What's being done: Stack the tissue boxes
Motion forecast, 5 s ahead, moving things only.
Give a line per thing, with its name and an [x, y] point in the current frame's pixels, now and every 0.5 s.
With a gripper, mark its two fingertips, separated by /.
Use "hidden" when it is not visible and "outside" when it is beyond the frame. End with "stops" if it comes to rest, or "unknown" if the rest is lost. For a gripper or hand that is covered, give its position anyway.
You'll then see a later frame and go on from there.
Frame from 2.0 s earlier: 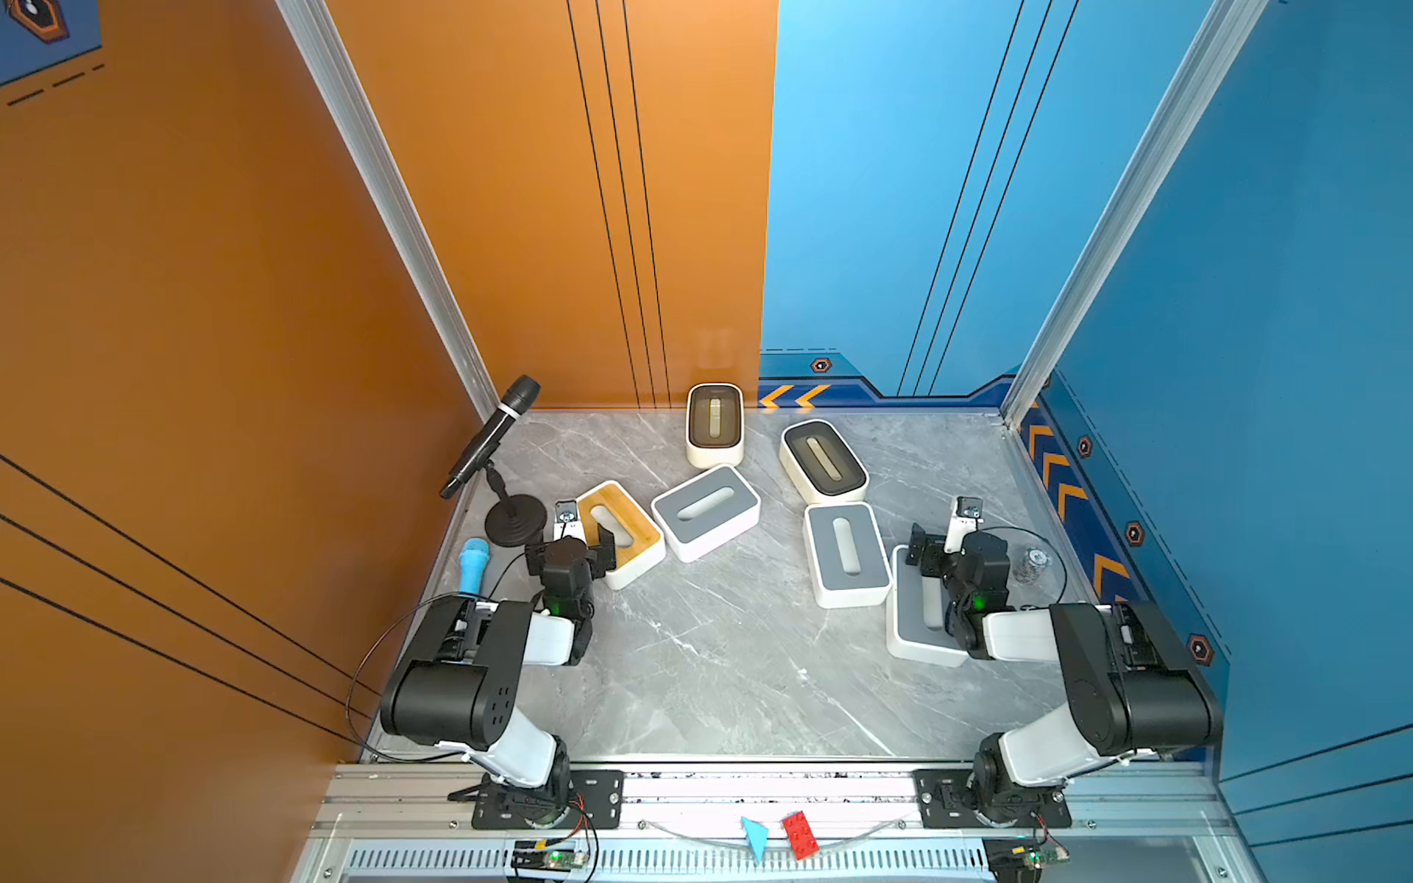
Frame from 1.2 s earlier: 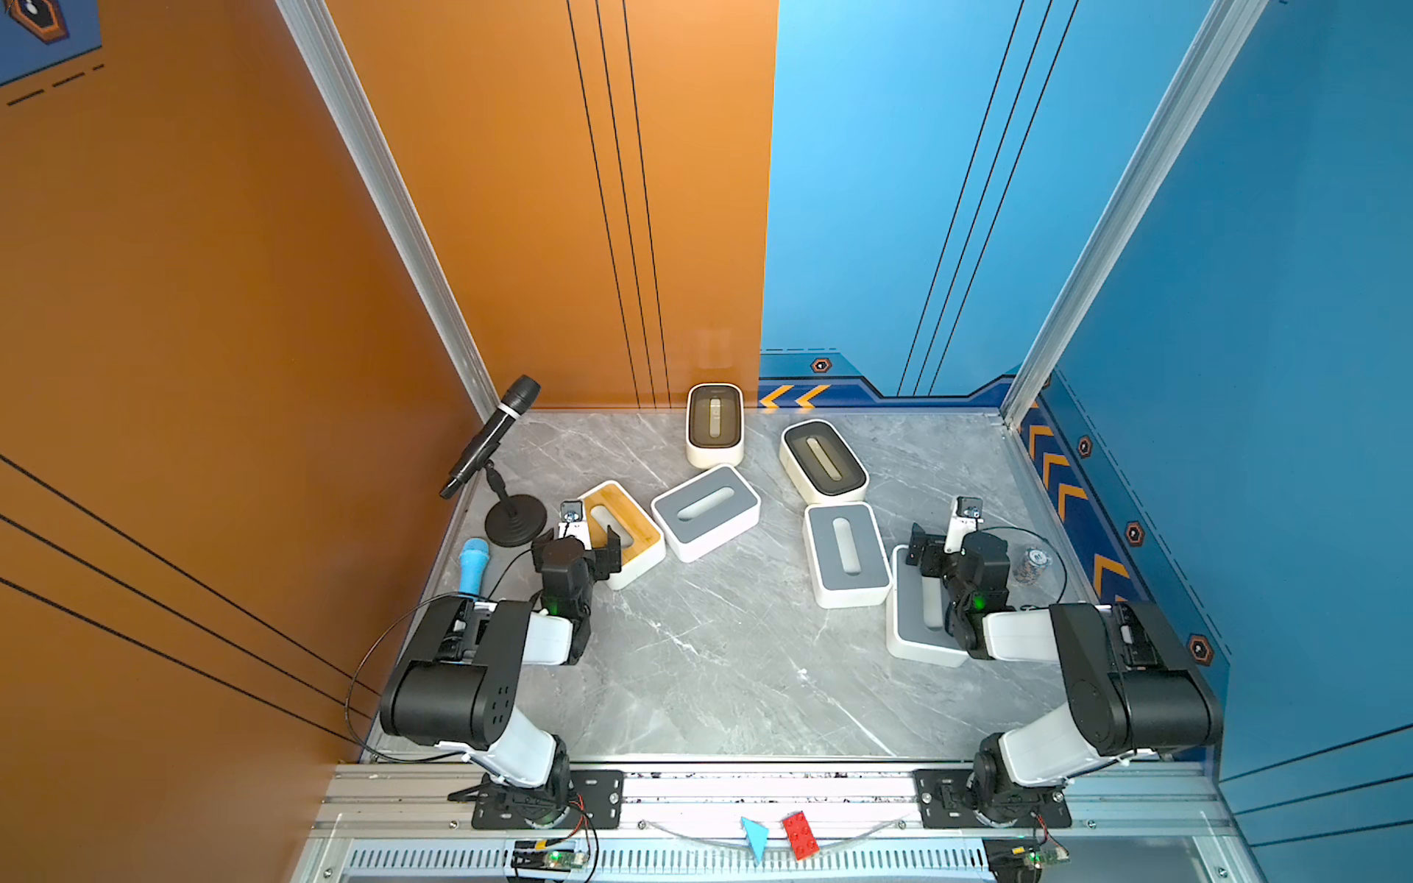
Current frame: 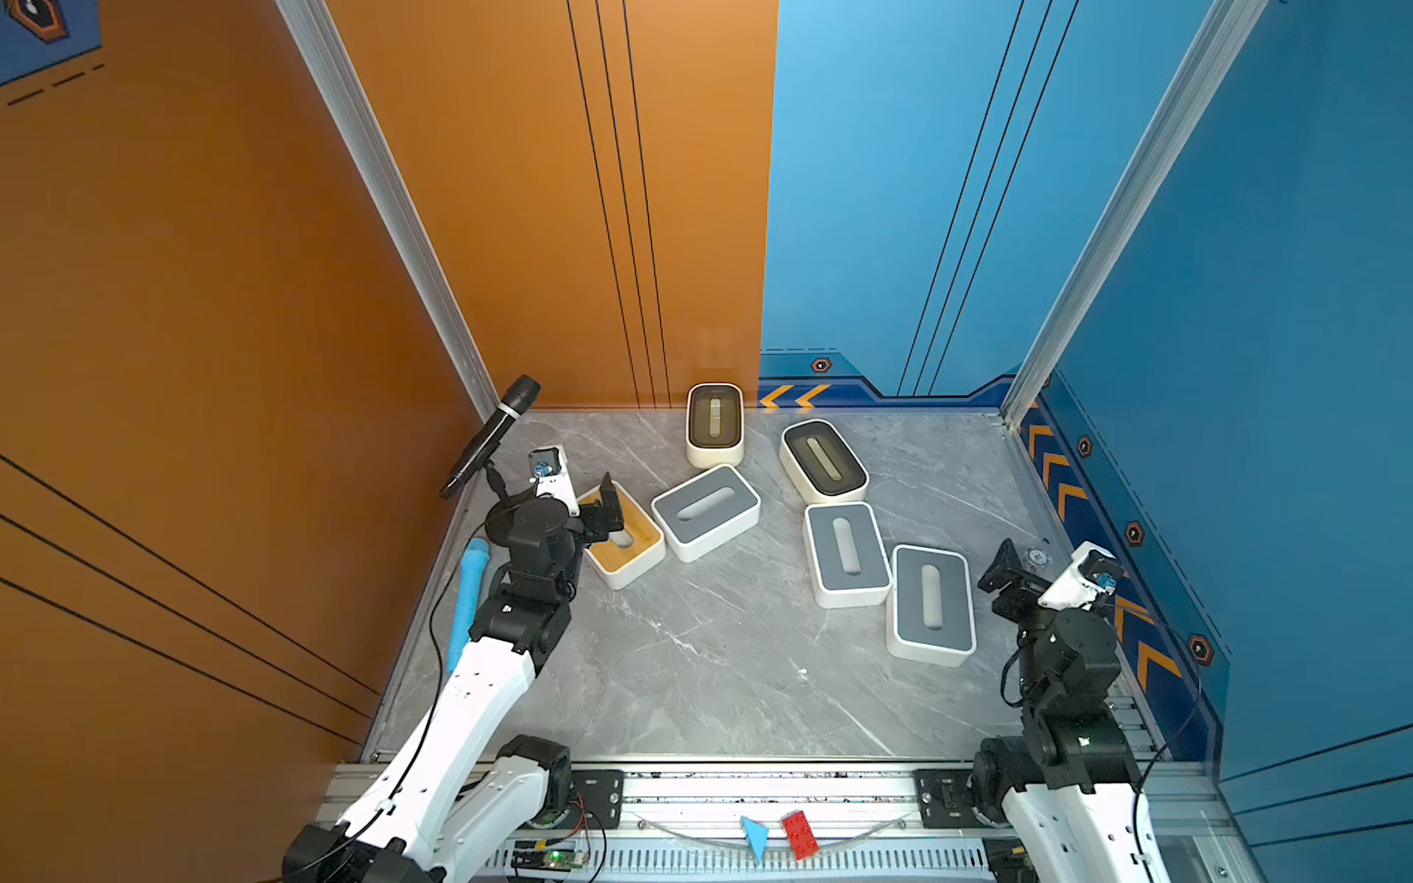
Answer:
robot's left gripper: [544, 484]/[608, 477] [563, 531]/[625, 523] [565, 550]/[614, 535] [576, 548]/[617, 530] [583, 554]/[618, 537] [581, 549]/[614, 532] [581, 550]/[612, 533] [582, 551]/[610, 535] stops
robot's right gripper: [1005, 542]/[1070, 572] [884, 523]/[948, 523] [767, 539]/[818, 523] [737, 574]/[776, 540] [715, 605]/[748, 563] [712, 613]/[744, 572] [711, 615]/[743, 573] [710, 616]/[742, 575] [710, 616]/[742, 574] [710, 608]/[740, 567] [718, 600]/[748, 560]

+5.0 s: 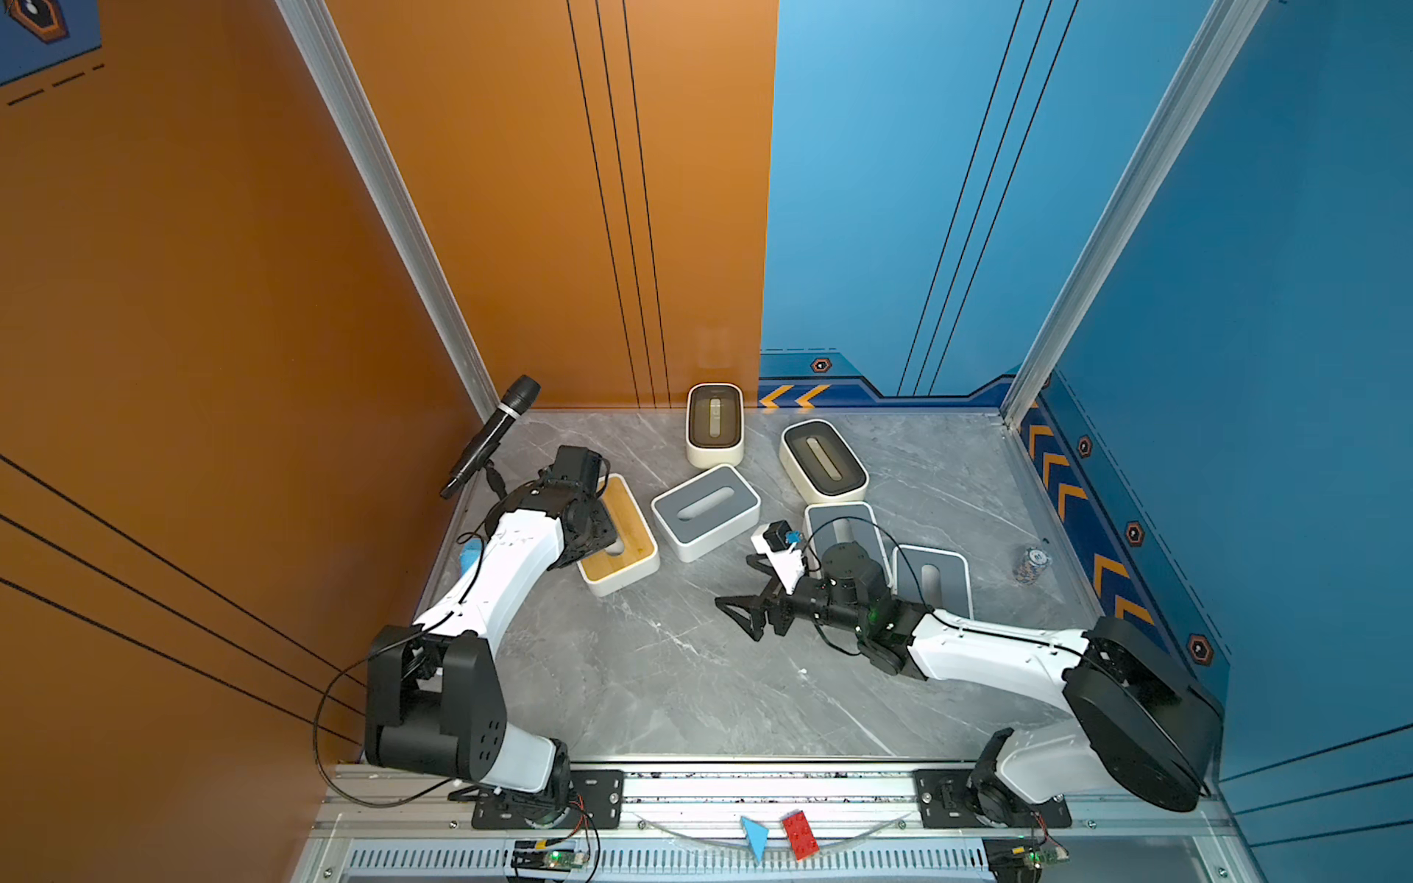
white tissue box with wooden lid: [614, 534] [625, 541] [639, 544] [662, 557] [695, 569] [725, 584] [741, 605] [753, 630] [755, 645] stops
robot's left gripper: [574, 548]/[601, 535] [584, 545]/[616, 541] [596, 542]/[627, 544] [627, 544]/[656, 555] [659, 544]/[683, 563] [702, 557]/[718, 582] [722, 565]/[732, 594] [741, 590]/[746, 621] [746, 601]/[748, 632] stops
robot's right gripper: [718, 600]/[748, 560] [741, 581]/[772, 542] [774, 563]/[807, 531] [820, 603]/[861, 580] [843, 622]/[883, 609] [844, 640]/[881, 628] [848, 653]/[884, 642] [841, 675]/[874, 657] [839, 687]/[870, 666] stops

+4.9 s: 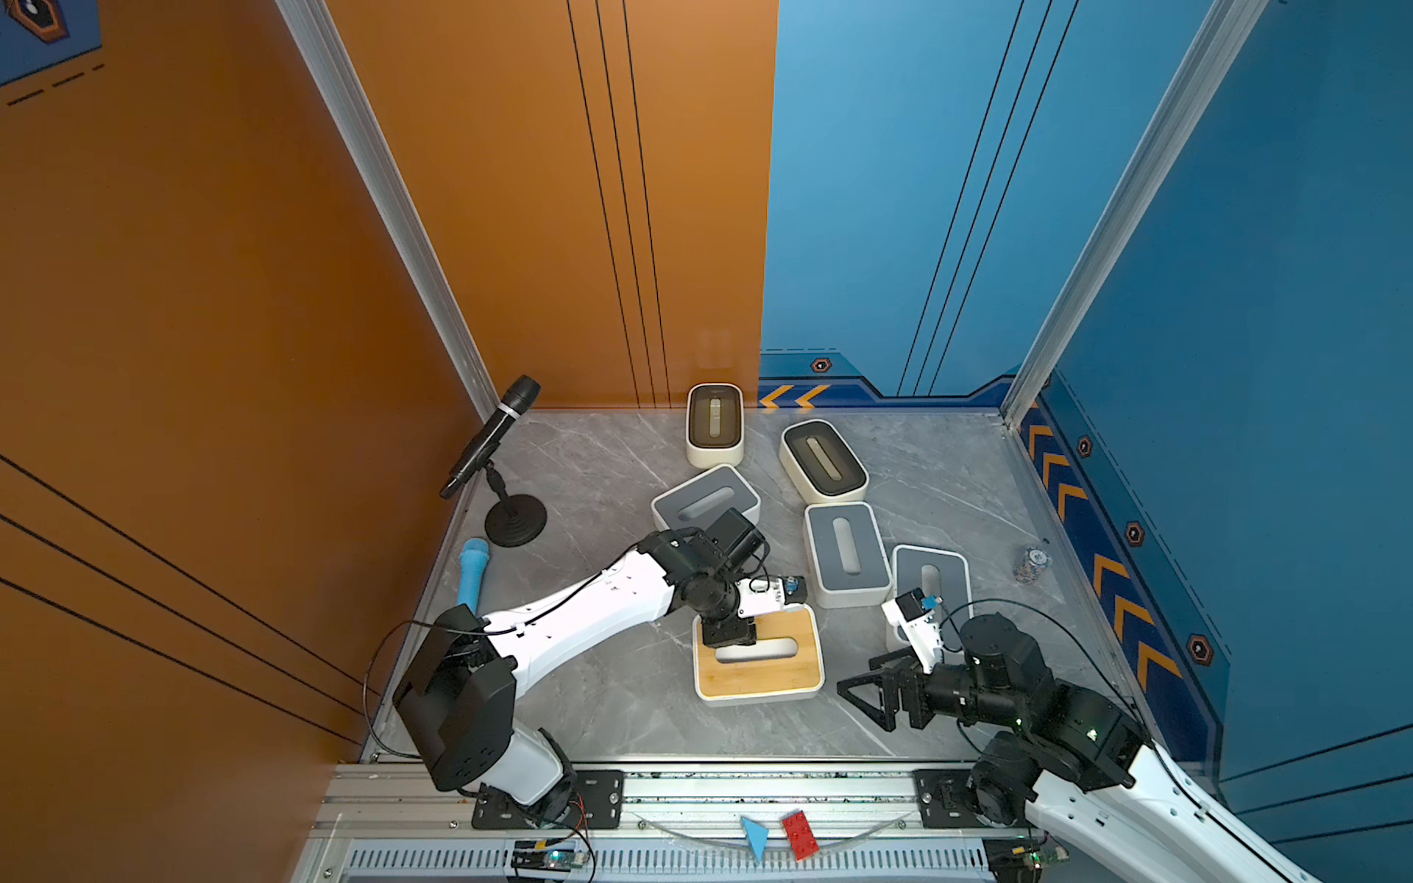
robot's left gripper: [749, 611]/[752, 642] [750, 615]/[753, 645] [749, 620]/[752, 650] [748, 627]/[751, 656] [752, 634]/[754, 663] [756, 638]/[758, 667] [758, 640]/[759, 676] [760, 636]/[762, 680] [769, 616]/[772, 664] [747, 571]/[765, 628] [694, 537]/[734, 560]
robot's right gripper: [838, 689]/[869, 666] [839, 689]/[870, 666] [839, 689]/[870, 667] [839, 689]/[870, 667] [839, 689]/[870, 667] [839, 689]/[870, 667] [839, 690]/[870, 667] [839, 690]/[870, 667] [837, 676]/[875, 659] [861, 630]/[909, 627] [857, 588]/[917, 588]

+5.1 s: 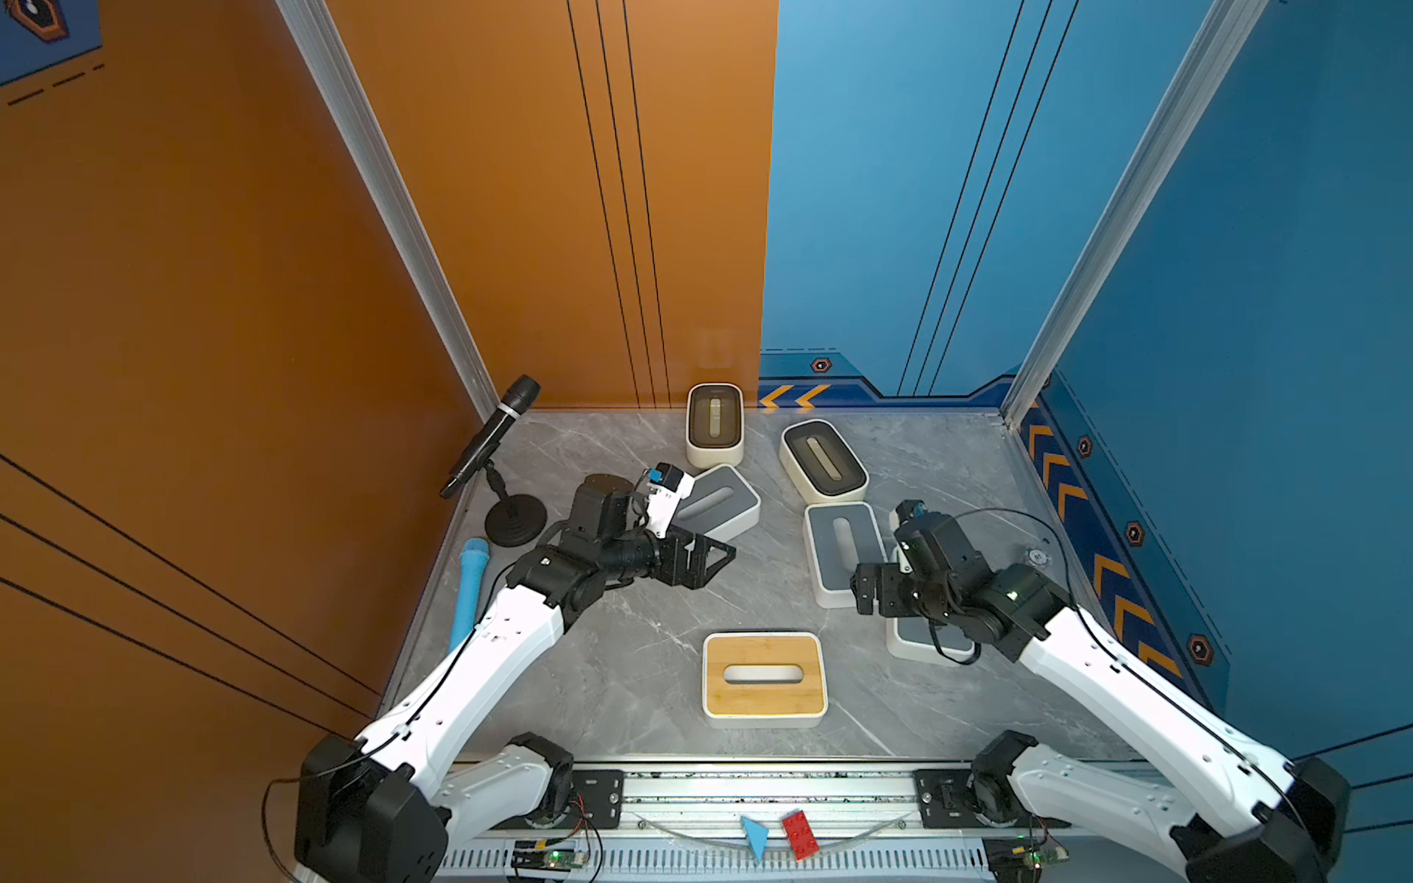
white tissue box with grey lid: [846, 554] [846, 554] [846, 554] [846, 554] [846, 554] [843, 554] [835, 554] [825, 550] [827, 555] [824, 572] [814, 585]
robot's left gripper: [692, 538]/[733, 553] [681, 585]/[715, 577] [681, 572]/[710, 563] [682, 567]/[710, 560] [682, 567]/[710, 560] [681, 566]/[710, 559] [681, 567]/[709, 561] [678, 564]/[707, 560] [669, 582]/[702, 575] [671, 613]/[696, 603] [667, 633]/[692, 620]
robot's right gripper: [852, 583]/[913, 582] [824, 562]/[876, 555] [816, 550]/[857, 545] [811, 549]/[847, 544] [811, 553]/[843, 547] [808, 552]/[837, 546] [801, 555]/[827, 549] [797, 550]/[822, 540] [811, 560]/[832, 543] [817, 595]/[830, 569] [813, 619]/[820, 588]

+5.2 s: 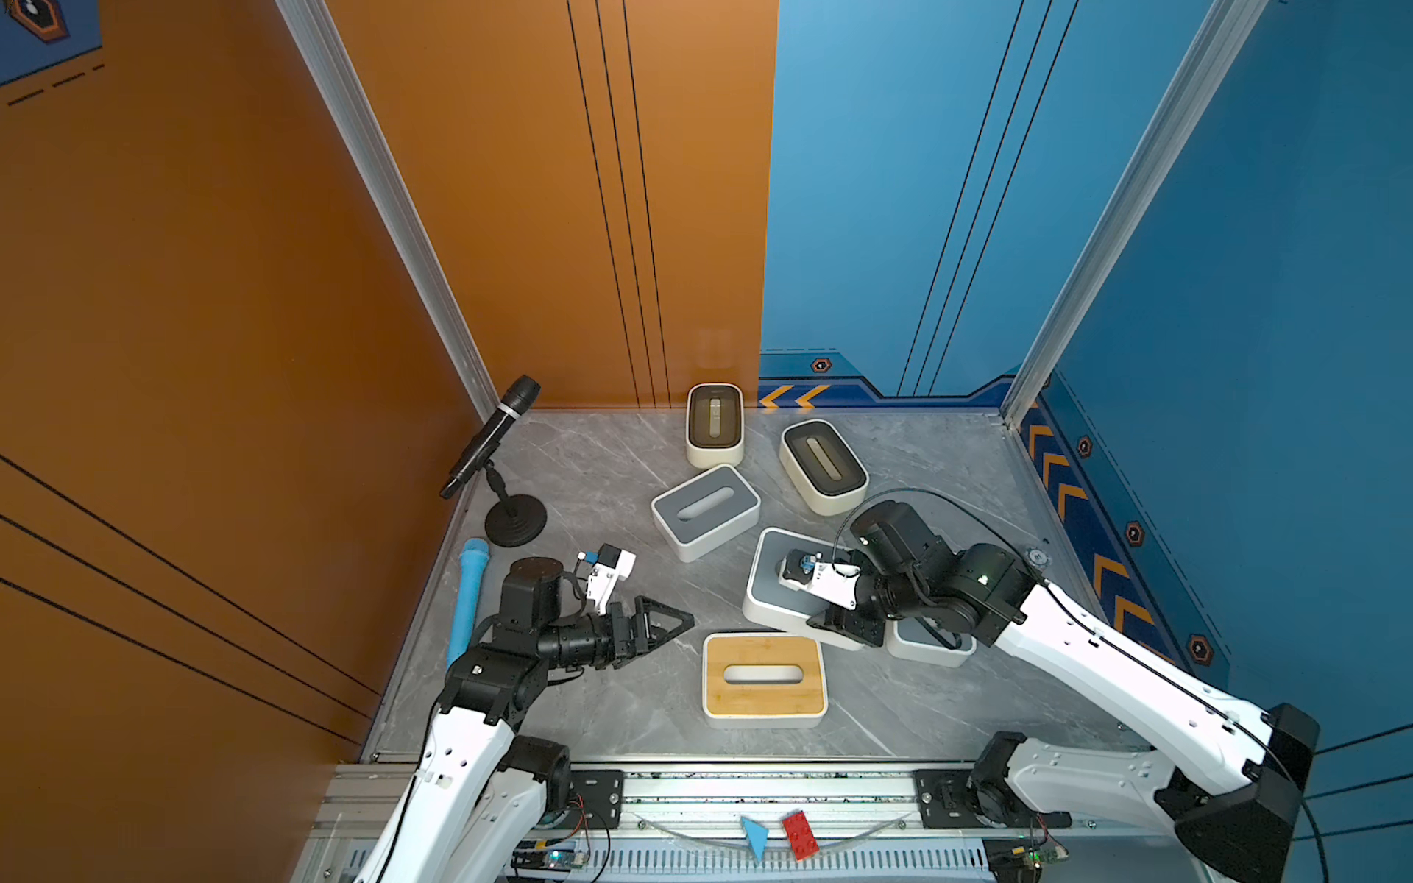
white tissue box with grey lid: [810, 589] [784, 603] [771, 620] [769, 633] [768, 645] [767, 649] [766, 651] [766, 655] stops
robot's left gripper: [667, 635]/[691, 621] [669, 649]/[690, 636] [667, 661]/[687, 646] [667, 683]/[685, 666] [666, 692]/[685, 673] [667, 700]/[686, 680] stops
robot's right gripper: [811, 622]/[816, 590] [794, 639]/[795, 604] [784, 661]/[782, 625] [781, 673]/[778, 636] [780, 690]/[778, 653] [777, 693]/[776, 656] [775, 694]/[774, 658] [772, 696]/[771, 661] stops

